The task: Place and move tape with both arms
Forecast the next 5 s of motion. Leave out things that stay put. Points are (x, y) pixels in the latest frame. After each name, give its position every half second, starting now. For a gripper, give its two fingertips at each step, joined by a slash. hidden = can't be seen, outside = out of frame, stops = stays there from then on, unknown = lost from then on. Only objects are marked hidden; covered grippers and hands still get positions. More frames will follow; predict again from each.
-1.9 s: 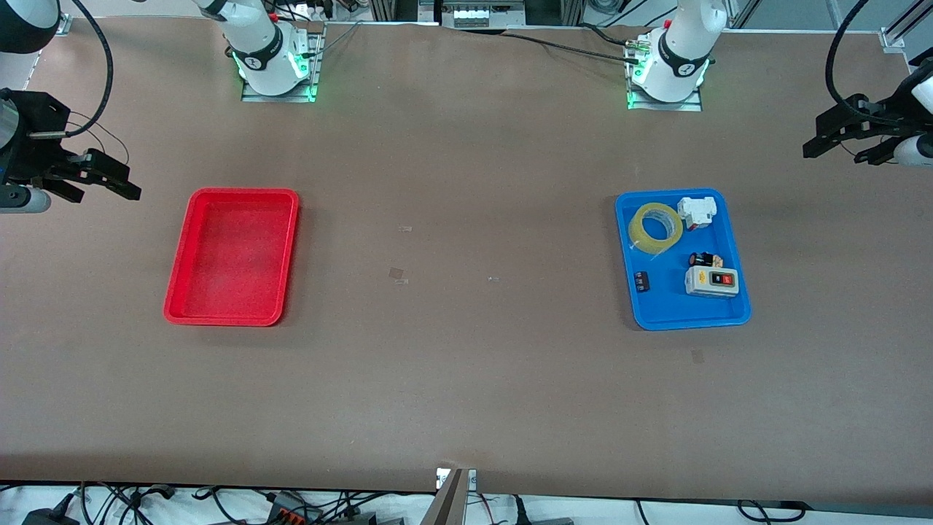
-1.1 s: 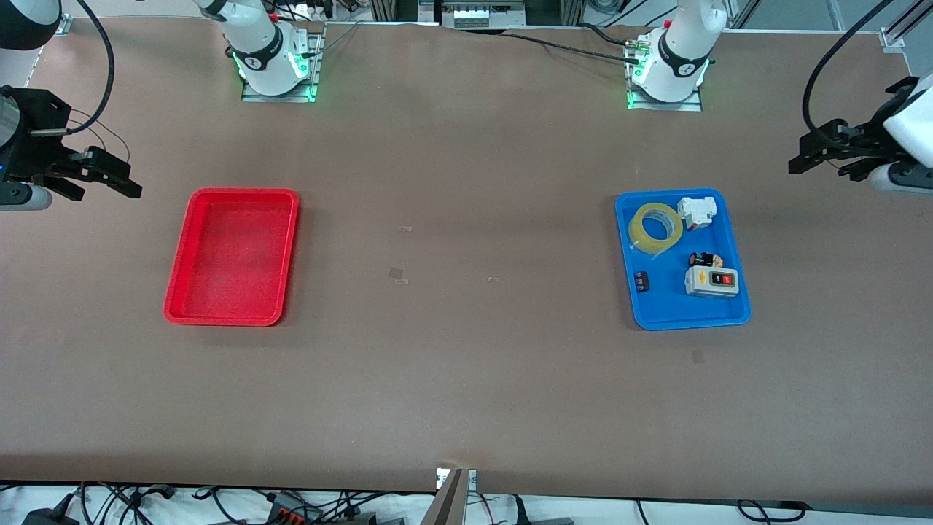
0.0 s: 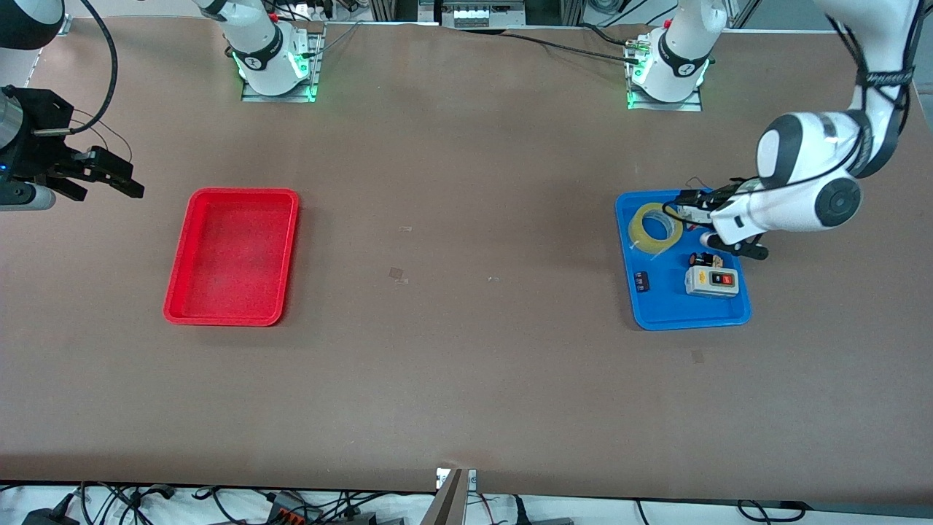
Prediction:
yellow tape roll: (655, 227) (655, 227) (655, 227) (654, 227) (636, 230) (572, 241) (509, 253) (456, 252) (436, 245) stops
robot's left gripper: (680, 201)/(716, 210) (666, 212)/(700, 219) (658, 223)/(693, 226) (659, 223)/(690, 226) (675, 223)/(682, 224) (677, 232)/(684, 231) (555, 234)/(561, 232) (458, 237)/(464, 235) (457, 252)/(482, 240) (589, 259)/(629, 238) (694, 207)/(742, 200)
robot's right gripper: (77, 192)/(133, 190) (77, 192)/(133, 190) (77, 192)/(133, 190) (77, 192)/(133, 190) (77, 192)/(133, 190) (77, 192)/(133, 190) (78, 192)/(133, 190) (86, 197)/(140, 196) (104, 210)/(156, 208) (198, 235)/(244, 225) (333, 259)/(374, 248)

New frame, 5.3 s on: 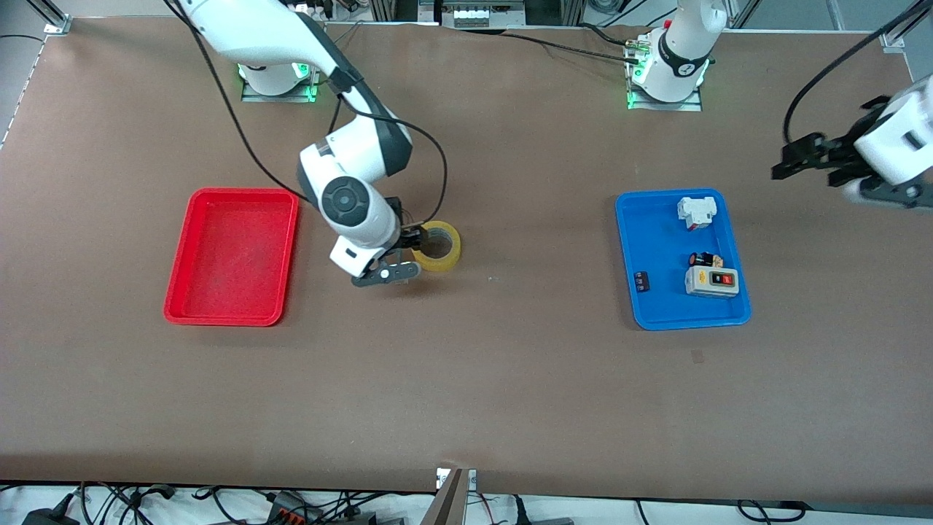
yellow tape roll: (436, 245) (436, 245) (405, 253) (329, 271) (277, 279) (261, 268) (245, 256) (235, 249) stops
robot's left gripper: (780, 172)/(835, 179) (823, 161)/(888, 172) (820, 163)/(884, 175) (817, 159)/(880, 171) (816, 159)/(878, 171) (812, 159)/(873, 168) (807, 163)/(868, 169) (806, 172)/(866, 174) stops
robot's right gripper: (378, 254)/(417, 246) (401, 252)/(439, 247) (411, 256)/(424, 255) (363, 270)/(374, 271) (217, 267)/(227, 267) (209, 248)/(218, 249) (166, 242)/(207, 245) (70, 230)/(126, 234) (60, 245)/(117, 249) (74, 238)/(129, 242) (80, 212)/(135, 213)

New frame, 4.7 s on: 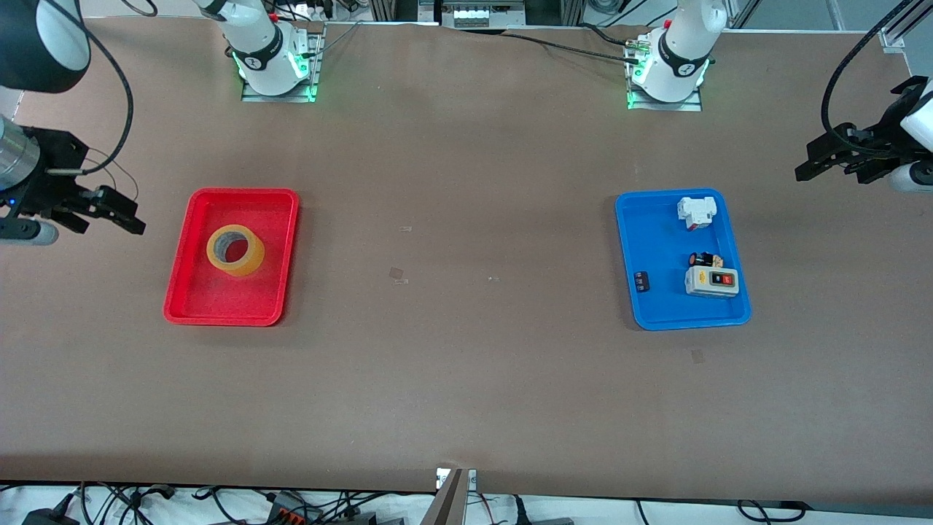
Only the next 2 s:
robot's right gripper: (80, 222)/(135, 225) (87, 210)/(140, 211) (84, 208)/(136, 208) (74, 197)/(127, 198) (79, 191)/(131, 192)

